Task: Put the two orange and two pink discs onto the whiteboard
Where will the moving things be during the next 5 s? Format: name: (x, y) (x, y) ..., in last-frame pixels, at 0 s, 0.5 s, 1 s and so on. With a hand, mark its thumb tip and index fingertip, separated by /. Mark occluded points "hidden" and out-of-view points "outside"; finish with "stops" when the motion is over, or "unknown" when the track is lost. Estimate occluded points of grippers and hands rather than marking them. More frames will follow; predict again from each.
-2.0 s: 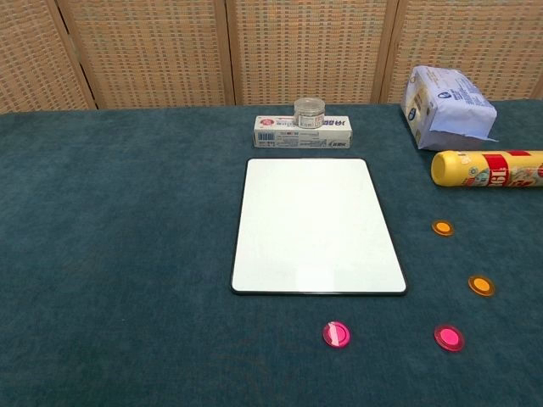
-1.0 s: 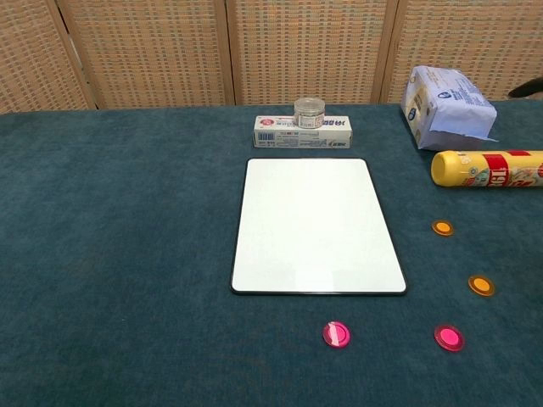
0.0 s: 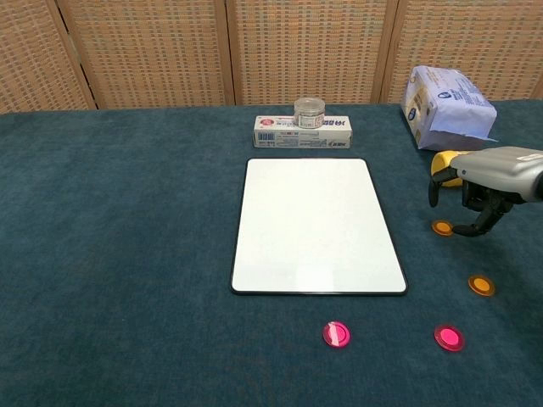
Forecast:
orange disc: (443, 227) (443, 227) (443, 227) (444, 228) (419, 216) (340, 203) (278, 224) (271, 237) stops
silver robot hand: (454, 229)/(433, 204) (449, 234)/(430, 211) (449, 237)/(430, 215) (447, 240)/(432, 220) (421, 226)/(408, 208) (341, 214)/(330, 196) (298, 232)/(275, 198) (358, 248)/(321, 197) (455, 276)/(422, 239) (488, 294)/(458, 263) (490, 298)/(459, 269)

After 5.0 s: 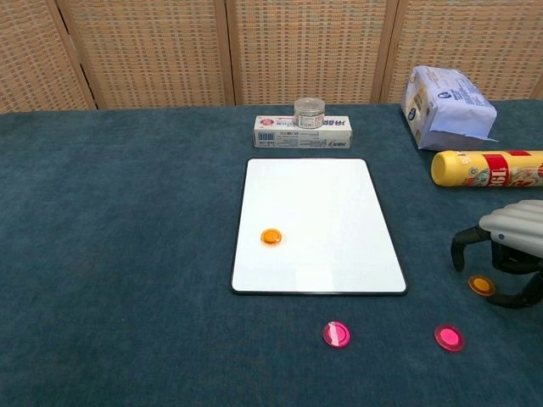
orange disc: (481, 285) (481, 285) (481, 285) (469, 267) (421, 221) (354, 203) (336, 222) stops
silver robot hand: (490, 298)/(459, 269) (490, 301)/(462, 273) (493, 296)/(471, 274) (480, 277)/(460, 256) (430, 232)/(414, 212) (369, 210)/(354, 187) (400, 233)/(367, 192) (464, 309)/(430, 276) (476, 348)/(440, 315) (470, 353)/(435, 320) (469, 356)/(435, 324)

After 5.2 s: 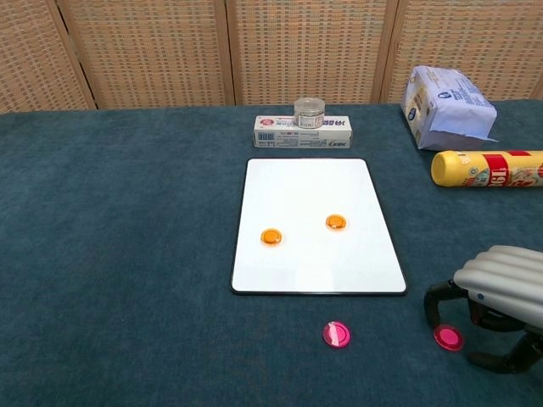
pink disc: (449, 337) (452, 339) (423, 291) (386, 253) (361, 245) (358, 251) stops
silver robot hand: (468, 356)/(435, 325) (466, 353)/(440, 326) (435, 303)/(414, 279) (396, 263)/(379, 241) (374, 256)/(356, 234) (386, 284)/(352, 251) (370, 341)/(331, 306) (360, 346)/(323, 312) (350, 353)/(316, 320) stops

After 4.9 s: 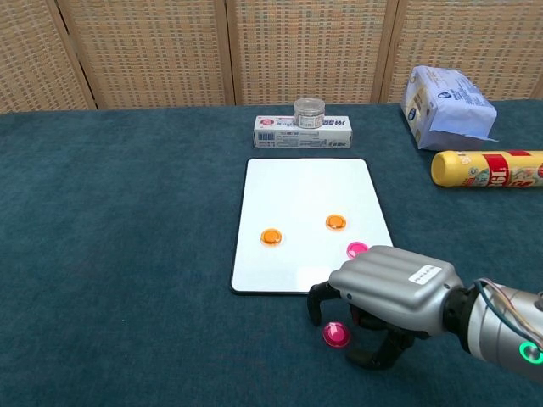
pink disc: (336, 334) (336, 334) (335, 333) (325, 311) (305, 267) (299, 262) (300, 263) (297, 263) (293, 266) stops
silver robot hand: (348, 354)/(316, 323) (348, 352)/(319, 323) (345, 346)/(323, 323) (334, 325)/(313, 301) (312, 280)/(295, 258) (303, 274)/(290, 255) (305, 275)/(292, 255) (301, 274)/(288, 255) (296, 278)/(284, 259) (297, 274)/(280, 251) (308, 251)/(287, 223)

